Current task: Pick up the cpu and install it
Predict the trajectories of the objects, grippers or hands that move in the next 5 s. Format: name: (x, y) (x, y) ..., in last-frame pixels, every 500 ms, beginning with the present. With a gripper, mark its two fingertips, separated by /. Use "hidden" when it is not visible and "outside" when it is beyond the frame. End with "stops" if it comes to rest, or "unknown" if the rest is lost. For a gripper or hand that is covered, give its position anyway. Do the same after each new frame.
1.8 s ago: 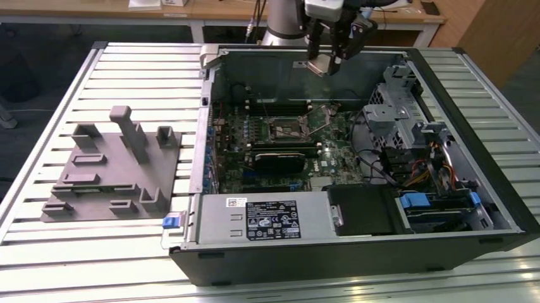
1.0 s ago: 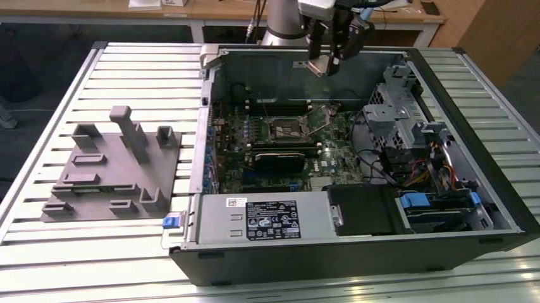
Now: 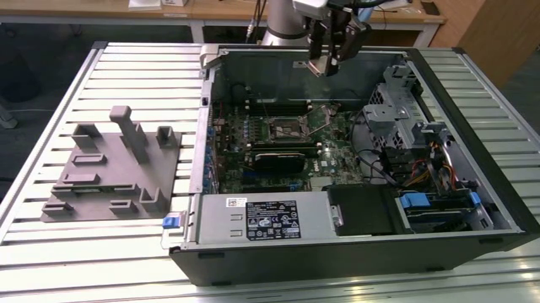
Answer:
square silver CPU: (321, 66) (321, 66) (321, 66) (321, 67) (321, 67) (320, 69) (318, 72) (315, 73) stops
gripper: (328, 81)/(314, 67) (328, 81)/(314, 67) (327, 81)/(315, 67) (327, 81)/(315, 67) (326, 82)/(315, 68) (324, 86)/(314, 71) (322, 89)/(313, 74) (318, 90)/(309, 74) stops

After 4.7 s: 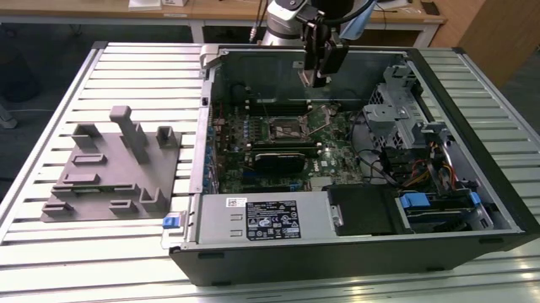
square silver CPU: (314, 77) (314, 77) (314, 78) (313, 78) (309, 81) (307, 84) (305, 86) stops
gripper: (317, 92)/(309, 77) (317, 93)/(309, 78) (316, 94)/(309, 79) (313, 94)/(307, 79) (309, 96)/(303, 81) (308, 99)/(302, 84) (307, 100)/(302, 86) stops

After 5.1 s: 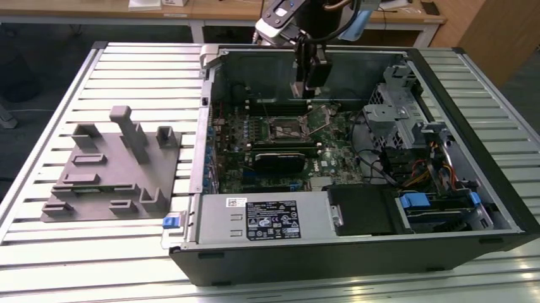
square silver CPU: (305, 89) (305, 91) (304, 93) (302, 96) (301, 98) (301, 99) (300, 101) (299, 103) (297, 105) stops
gripper: (306, 104)/(301, 89) (306, 105)/(301, 90) (305, 106)/(300, 92) (304, 109)/(299, 94) (303, 112)/(299, 97) (303, 113)/(298, 98) (302, 115)/(298, 100) (301, 116)/(296, 101) (300, 118)/(296, 103) stops

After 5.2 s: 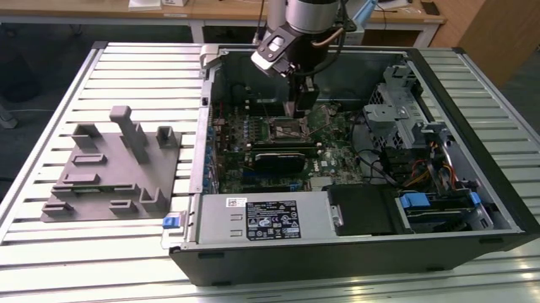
square silver CPU: (296, 109) (295, 111) (294, 113) (292, 114) (289, 114) (289, 116) (289, 118) (288, 120) stops
gripper: (297, 122)/(293, 107) (296, 123)/(292, 109) (296, 126)/(292, 111) (295, 126)/(291, 112) (291, 126)/(287, 112) (290, 128)/(287, 114) (289, 130)/(286, 116) (289, 131)/(286, 118) stops

